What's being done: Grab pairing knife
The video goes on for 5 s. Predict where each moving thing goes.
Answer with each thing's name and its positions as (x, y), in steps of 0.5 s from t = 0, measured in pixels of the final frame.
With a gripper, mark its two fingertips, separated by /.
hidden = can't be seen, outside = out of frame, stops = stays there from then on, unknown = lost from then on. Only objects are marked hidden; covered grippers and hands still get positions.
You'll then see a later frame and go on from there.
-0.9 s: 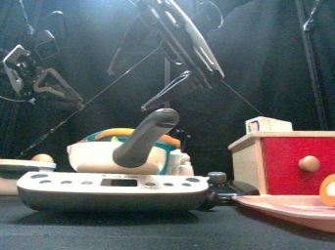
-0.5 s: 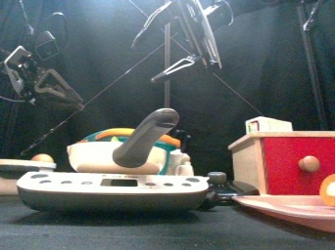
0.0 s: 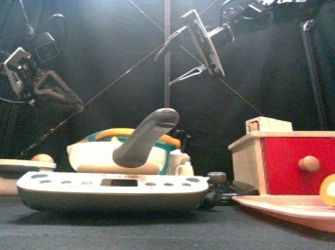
left gripper: (83, 103)/(81, 110) (82, 105)/(81, 112) (82, 107)/(80, 113) (82, 108)/(80, 114) (82, 108)/(80, 115) (82, 109)/(80, 116) (82, 110)/(80, 117) (81, 111)/(79, 118) (81, 112)/(78, 119) stops
right gripper: (155, 59)/(170, 84) (161, 29)/(171, 54) (174, 66)/(189, 90) (179, 67)/(196, 93) (181, 57)/(198, 83) (185, 58)/(202, 78) (186, 65)/(203, 80) (180, 113)/(196, 120) (177, 133)/(192, 138) (178, 136)/(189, 141) (178, 140)/(186, 144)

